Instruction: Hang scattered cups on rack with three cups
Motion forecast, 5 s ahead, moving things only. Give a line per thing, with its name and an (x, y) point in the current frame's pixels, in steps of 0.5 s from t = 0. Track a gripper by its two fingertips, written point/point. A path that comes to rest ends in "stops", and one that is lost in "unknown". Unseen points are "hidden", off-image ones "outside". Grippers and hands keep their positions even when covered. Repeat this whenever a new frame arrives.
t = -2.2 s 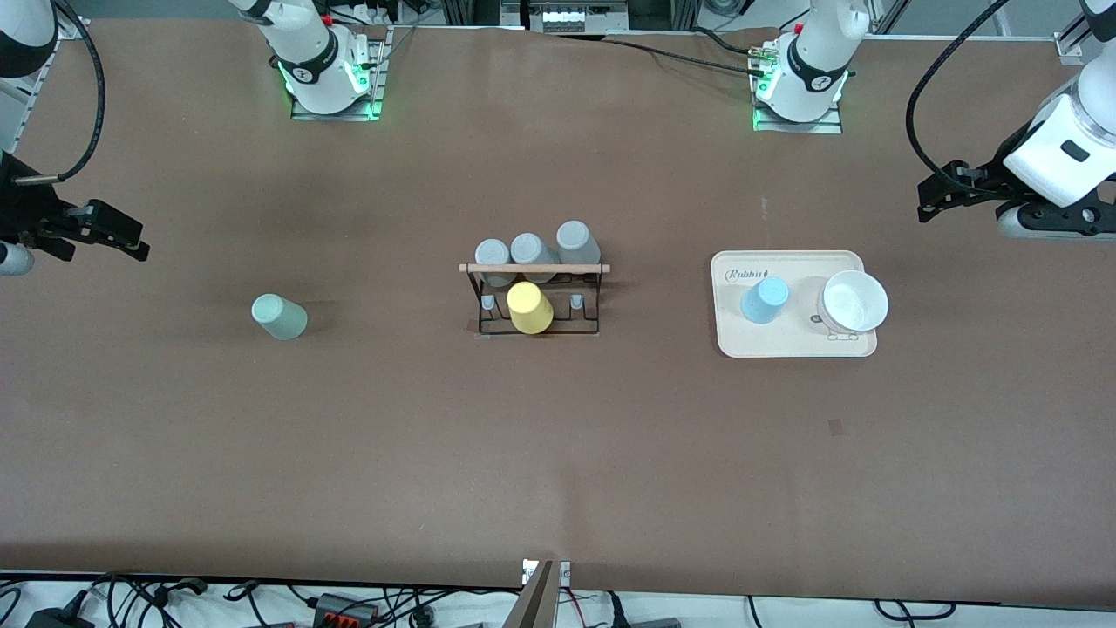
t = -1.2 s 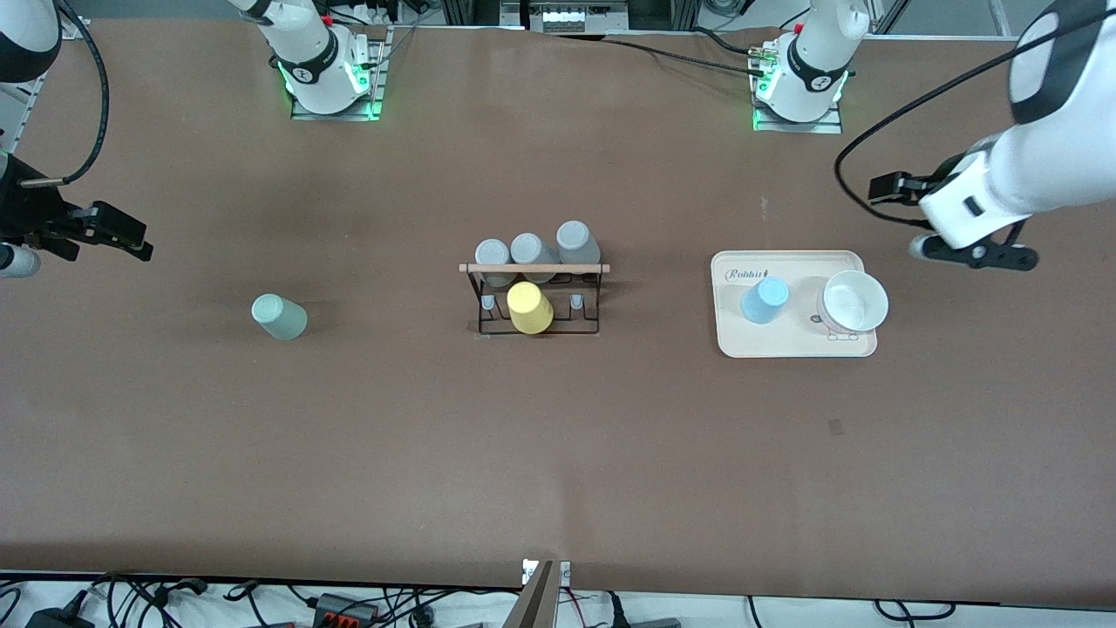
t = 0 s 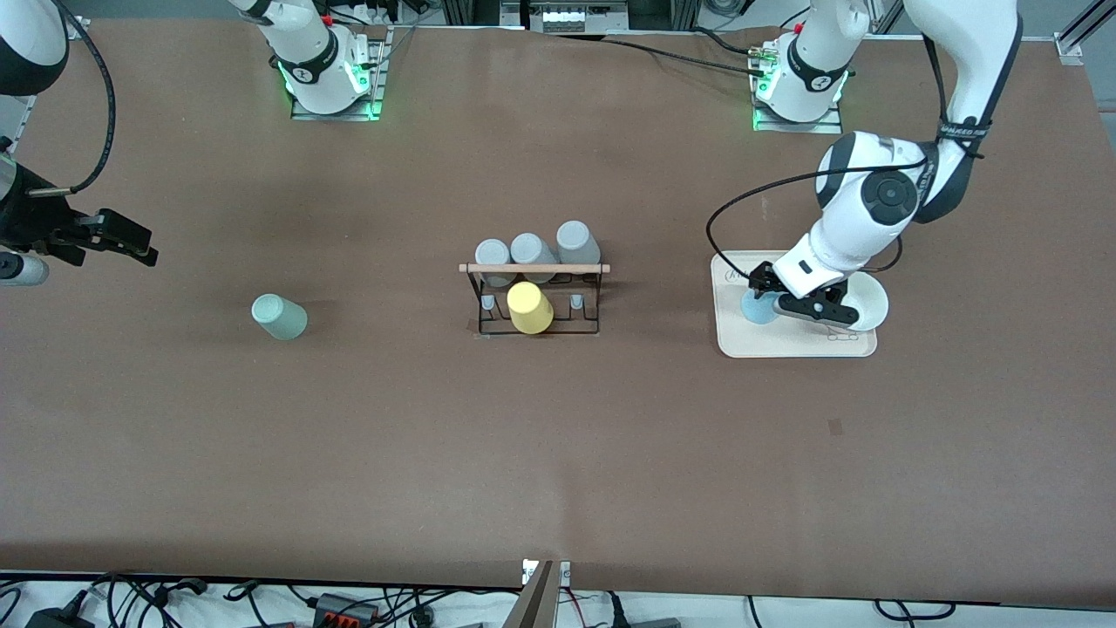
light blue cup: (765, 300) (764, 300) (761, 314) (684, 319) (612, 320) (577, 308) stops
robot's left gripper: (759, 295)/(806, 305) (745, 293)/(784, 301) (752, 304)/(784, 310) (705, 302)/(743, 305) (594, 311)/(632, 308) (555, 295)/(593, 290) (554, 292)/(591, 288) (553, 297)/(605, 293) (625, 299)/(683, 302) (789, 282)/(857, 294) (901, 237)/(970, 247)
robot's right gripper: (84, 259)/(151, 260) (83, 261)/(150, 261) (84, 261)/(151, 262) (90, 264)/(156, 264) (96, 269)/(162, 269) (107, 271)/(172, 270) (102, 274)/(168, 273) (121, 282)/(186, 281) (151, 300)/(212, 298) (203, 319)/(258, 315) (234, 319)/(284, 318)

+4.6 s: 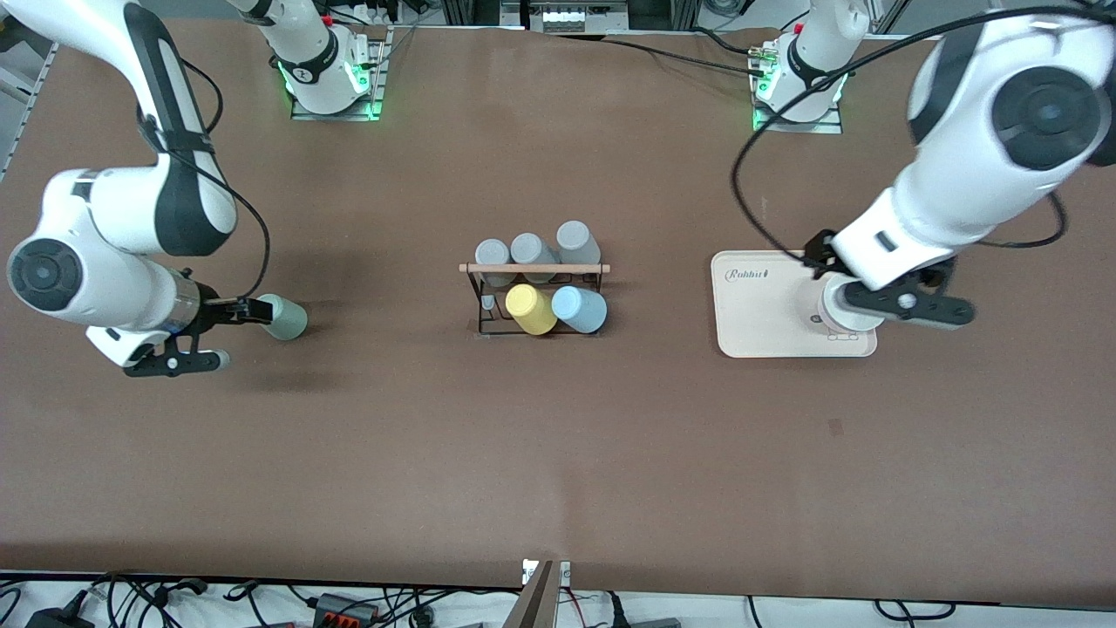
mint green cup: (279, 316) (279, 316) (279, 316) (279, 316) (282, 322) (289, 337) (352, 330) (422, 318) (456, 313) (475, 309) (483, 309)
robot's left gripper: (817, 274)/(886, 285) (914, 234)/(981, 244) (933, 235)/(1001, 243) (925, 233)/(994, 242) (938, 210)/(1009, 218) (929, 205)/(1000, 212) stops
robot's right gripper: (212, 322)/(266, 319) (234, 315)/(283, 315) (240, 306)/(287, 308) (245, 306)/(291, 308) (254, 309)/(286, 310) (256, 326)/(292, 325) (322, 314)/(361, 313) (397, 300)/(436, 303) (442, 289)/(479, 292) (453, 287)/(490, 289) (460, 287)/(496, 290)

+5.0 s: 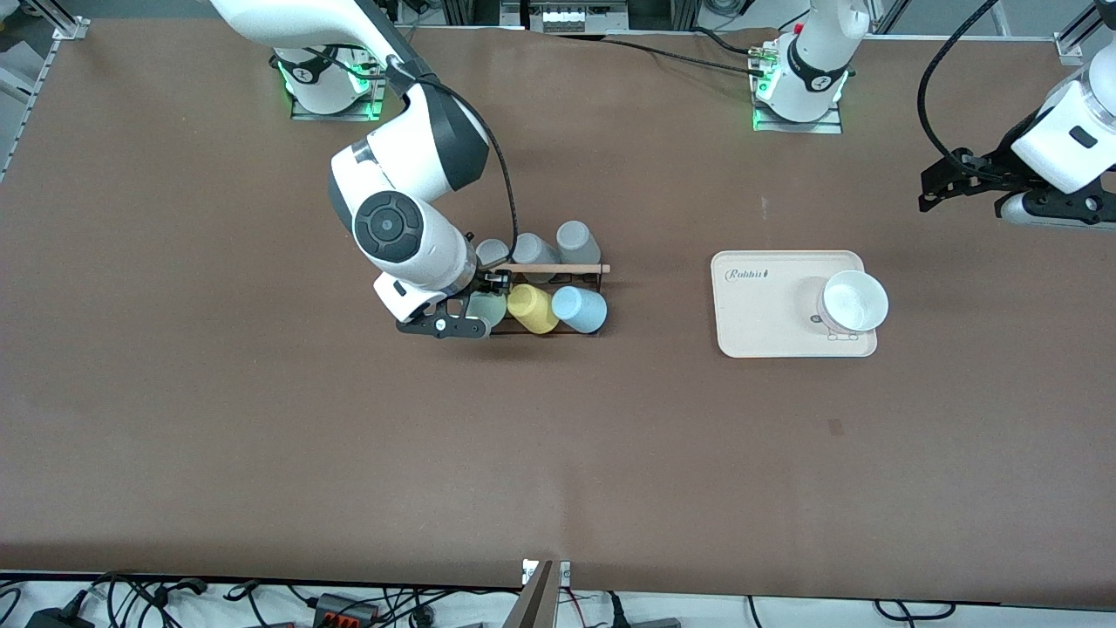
robot's right gripper: (460, 287)/(496, 290) (458, 289)/(497, 292) (425, 303)/(480, 310) (299, 316)/(359, 328) (148, 316)/(211, 326) (46, 307)/(113, 313) (39, 290)/(111, 292) (72, 248)/(138, 249) (81, 240)/(147, 241) stops

